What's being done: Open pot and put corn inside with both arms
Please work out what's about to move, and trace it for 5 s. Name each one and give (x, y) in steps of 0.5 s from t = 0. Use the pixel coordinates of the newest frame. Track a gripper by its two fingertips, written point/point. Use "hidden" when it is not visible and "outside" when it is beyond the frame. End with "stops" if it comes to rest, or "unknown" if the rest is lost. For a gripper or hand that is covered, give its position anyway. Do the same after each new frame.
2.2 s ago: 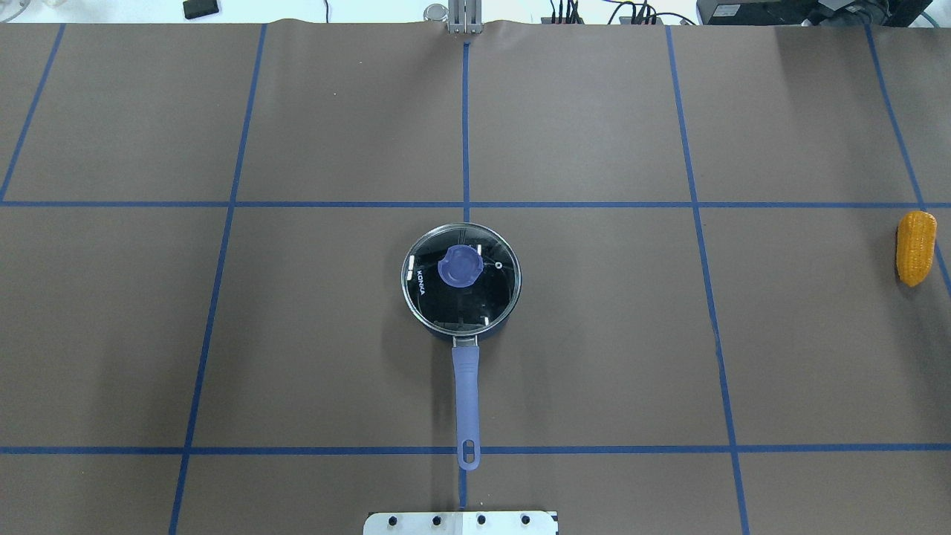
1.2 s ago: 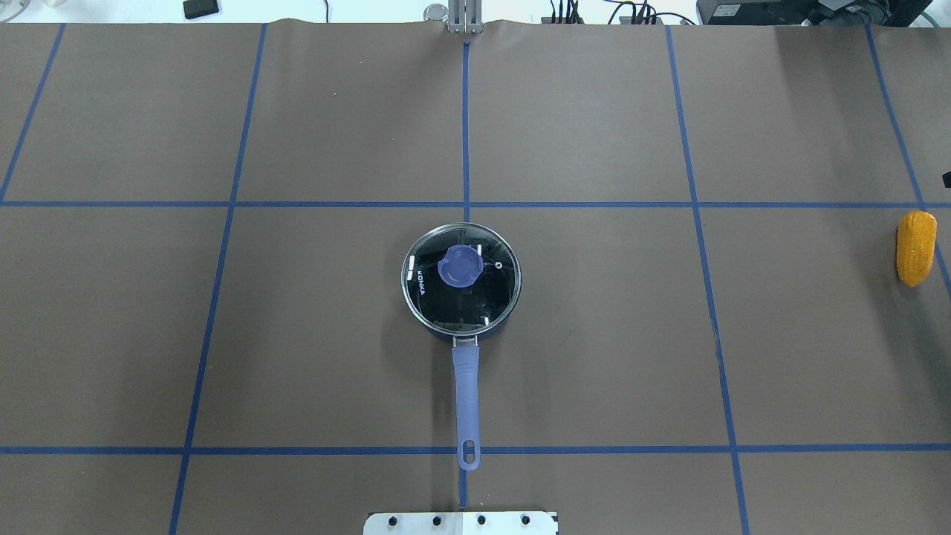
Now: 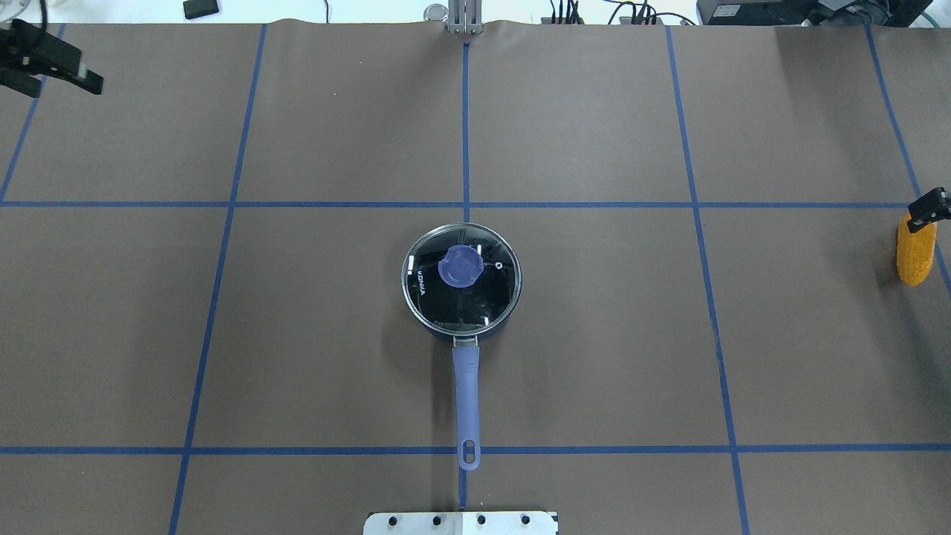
yellow corn cob: (915, 247) (915, 247) (915, 247) (913, 248) (908, 246) (899, 242) (892, 211) (886, 171) (881, 160) (877, 155) (873, 152)
robot's left gripper: (41, 91)/(98, 89) (159, 111)/(219, 106) (253, 151)/(315, 144) (301, 171)/(364, 164) (331, 175)/(393, 169) (360, 181)/(422, 175) (396, 210)/(458, 205) (421, 248)/(482, 246) (436, 259)/(495, 259) (446, 261)/(488, 262) (448, 260)/(490, 262)
robot's right gripper: (909, 231)/outside (897, 228)/outside (895, 234)/(948, 233) (890, 237)/(940, 236) (881, 234)/(914, 235) (878, 231)/(903, 231) (871, 196)/(897, 197) (863, 153)/(890, 157) (859, 142)/(886, 146) stops

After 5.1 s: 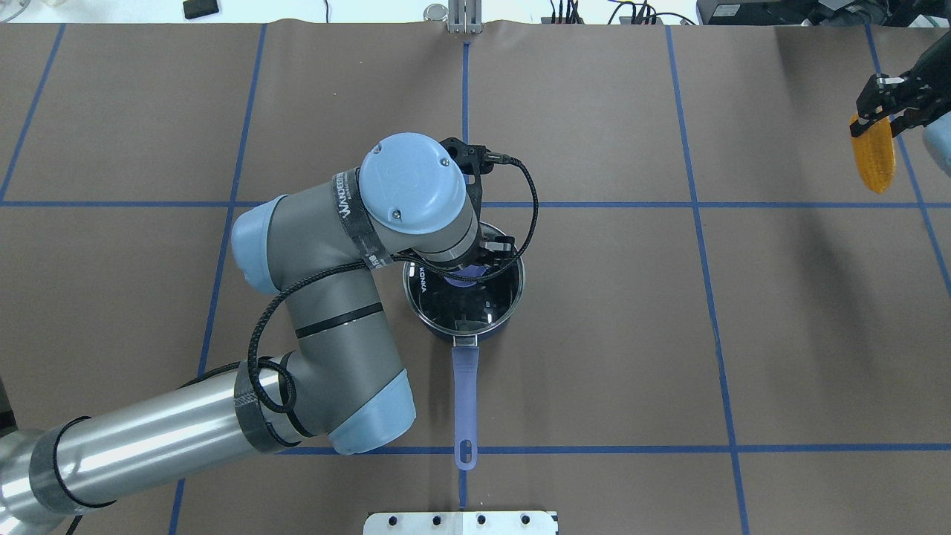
glass lid with blue knob: (464, 278) (391, 257) (286, 230) (200, 217) (129, 215) (96, 242) (68, 273) (62, 284) (64, 288) stops
yellow corn cob: (872, 152) (820, 136) (740, 137) (673, 172) (608, 214) (546, 259) (501, 294) (485, 292) (480, 288) stops
robot's left gripper: (446, 258)/(488, 261) (372, 234)/(415, 243) (269, 205)/(310, 219) (173, 186)/(211, 202) (105, 195)/(138, 212) (68, 231)/(98, 248) (49, 252)/(78, 269) (43, 264)/(72, 280) (47, 267)/(75, 284) (49, 264)/(81, 283) (47, 259)/(86, 283)
robot's right gripper: (851, 135)/(877, 140) (801, 118)/(827, 126) (723, 118)/(749, 129) (664, 142)/(692, 154) (584, 194)/(613, 206) (516, 246)/(545, 256) (487, 263)/(517, 271) (474, 261)/(504, 269) stops

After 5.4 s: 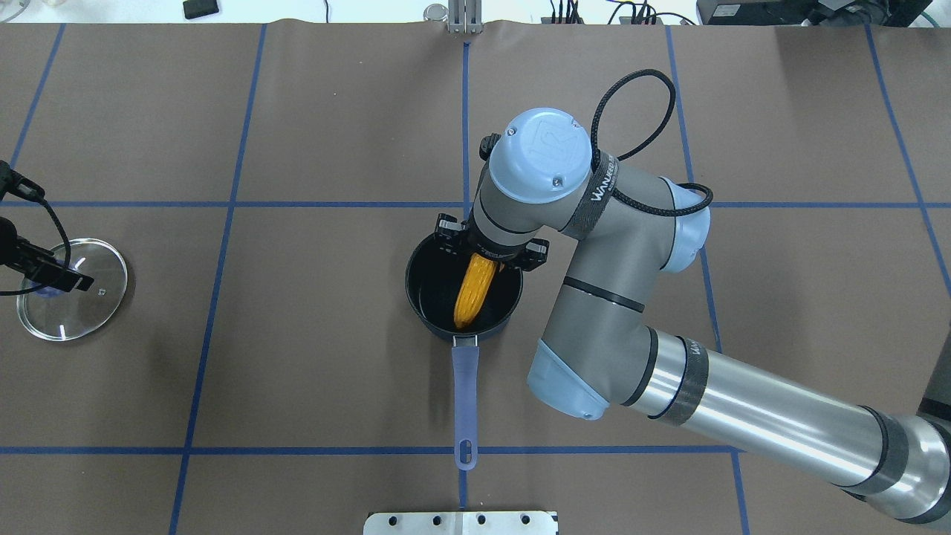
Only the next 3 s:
robot's left gripper: (51, 260)/(88, 285) (48, 261)/(84, 286) (10, 238)/(45, 260) outside outside outside outside
robot's right gripper: (460, 258)/(496, 267) (455, 235)/(515, 249) (583, 156)/(639, 165) (752, 122)/(806, 123) (897, 146)/(949, 140) outside outside

